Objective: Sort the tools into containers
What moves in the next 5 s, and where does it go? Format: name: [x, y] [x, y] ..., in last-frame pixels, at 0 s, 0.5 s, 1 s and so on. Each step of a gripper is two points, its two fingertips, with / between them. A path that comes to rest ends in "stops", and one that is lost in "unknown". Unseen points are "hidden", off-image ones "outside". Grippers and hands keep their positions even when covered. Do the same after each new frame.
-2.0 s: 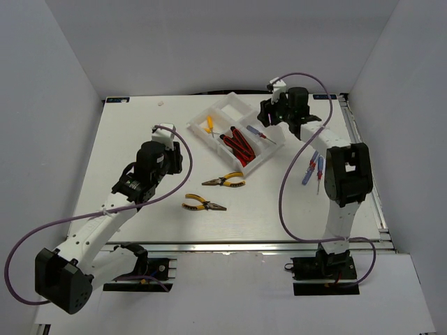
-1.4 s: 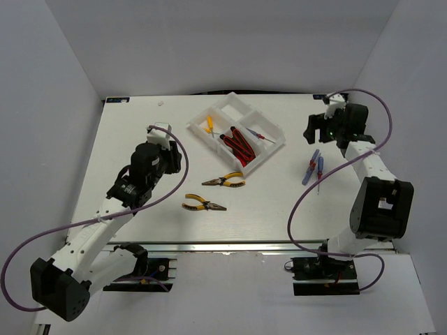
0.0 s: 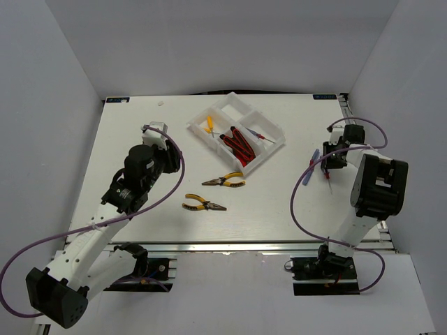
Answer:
blue and red screwdriver: [326, 171] [302, 133] [266, 125] [264, 129] stops
blue and red screwdriver: [310, 172] [310, 172] [310, 172] [310, 172] [310, 172] [310, 172] hidden hidden hidden hidden [260, 122]
robot's left gripper: [171, 150]/[181, 151] [177, 152]/[187, 154] [188, 155]/[197, 159] [227, 158]/[229, 159] [288, 163]/[294, 167] [300, 164]/[312, 170] [302, 171]/[314, 179] [301, 173]/[307, 178] [302, 178]/[305, 180] [292, 166]/[295, 168] [259, 124]/[262, 124]
robot's right gripper: [323, 167]/[326, 167] [294, 128]/[297, 126] [256, 121]/[258, 119] [265, 122]/[278, 113] [339, 129]/[341, 128] [332, 137]/[334, 136] stops

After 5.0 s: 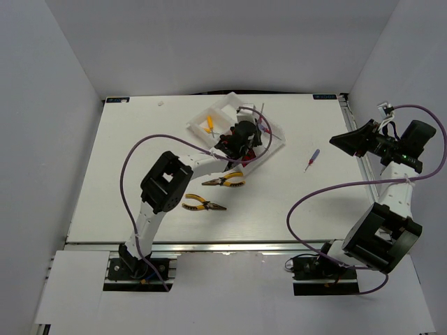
blue and red screwdriver: [260, 123] [260, 116] [261, 118] hidden [263, 137] stops
small blue and red screwdriver: [312, 160] [312, 160] [312, 160] [312, 160] [312, 160] [312, 160] [312, 160] [312, 159] [312, 160] [287, 145] [273, 137]
robot's left gripper: [258, 132]/[261, 132] [260, 124]/[263, 123] [261, 127]/[264, 126] [257, 130]/[267, 126] [190, 110]/[200, 106] [156, 146]/[167, 139] [152, 145]/[164, 137] [152, 145]/[164, 137] [153, 146]/[164, 139] [159, 145]/[167, 141] [163, 143]/[171, 140]
robot's right gripper: [330, 139]/[332, 137] [329, 139]/[331, 137] [329, 139]/[331, 137] [328, 137]/[331, 136] [305, 149]/[320, 146] [304, 147]/[322, 149] [310, 153]/[321, 156] [311, 156]/[317, 158] [312, 156]/[314, 157] [277, 133]/[279, 132] [262, 124]/[263, 123]

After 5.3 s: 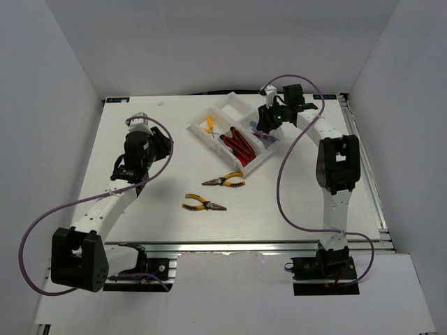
yellow-handled pliers: [226, 180] [226, 180] [226, 180] [225, 180] [224, 180] [223, 181] [212, 180] [221, 137] [233, 100] [235, 103] [237, 106]
robot's left gripper: [163, 143]/[172, 140] [167, 142]/[167, 142] [158, 142]/[165, 140] [155, 140]/[163, 139] [155, 140]/[163, 139] [155, 140]/[163, 139] [153, 136]/[161, 135] [152, 135]/[160, 134] [152, 136]/[160, 135] [153, 136]/[161, 135] [164, 137]/[165, 137]
robot's right gripper: [258, 129]/[263, 125] [254, 130]/[264, 115] [232, 190]/[228, 183] [229, 193]/[226, 183] [227, 186]/[227, 178] [228, 186]/[228, 184] [216, 187]/[216, 186] [221, 128]/[221, 126] [236, 106]/[237, 105] [236, 109]/[239, 106] [227, 118]/[239, 105]

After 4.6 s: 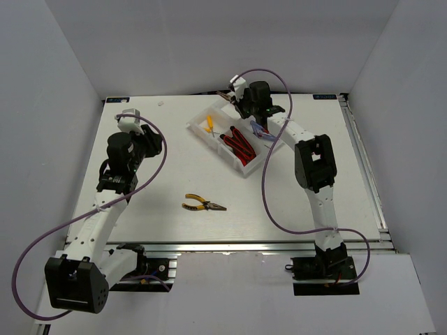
yellow-handled pliers: [203, 204] [203, 204] [203, 204] [203, 204] [203, 204] [203, 204] [203, 204] [203, 203] [207, 182] [225, 122] [233, 102]
robot's left gripper: [153, 136]/[161, 135] [161, 136]/[165, 136] [187, 156]/[190, 156] [183, 184]/[196, 174] [196, 193]/[200, 189] [194, 202]/[201, 195] [195, 199]/[202, 192] [197, 196]/[199, 194] [208, 161]/[210, 160] [223, 95]/[224, 94] [231, 85]/[233, 85]
robot's right gripper: [236, 109]/[239, 107] [229, 117]/[239, 105] [240, 172]/[240, 151] [245, 181]/[246, 161] [248, 181]/[249, 160] [249, 180]/[250, 159] [250, 179]/[251, 157] [251, 180]/[252, 159] [255, 178]/[257, 157] [260, 173]/[263, 152] [261, 172]/[264, 152]

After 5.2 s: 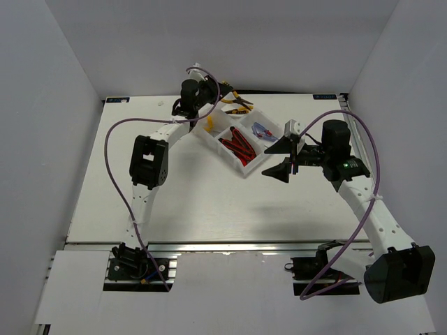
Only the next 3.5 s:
yellow-handled pliers: [235, 99] [233, 101] [233, 106] [229, 111] stops
robot's left gripper: [231, 89]/[232, 88] [228, 91]/[231, 89] [226, 93]/[232, 88] [212, 72]/[218, 68] [189, 113]/[194, 111] [159, 132]/[179, 132] [152, 129]/[174, 129] [151, 129]/[173, 130]
robot's right gripper: [261, 171]/[264, 152] [263, 170]/[266, 151] [263, 170]/[266, 150] [263, 169]/[267, 149] [262, 167]/[268, 147] [274, 149]/[291, 138] [281, 157]/[300, 147] [282, 154]/[301, 146]

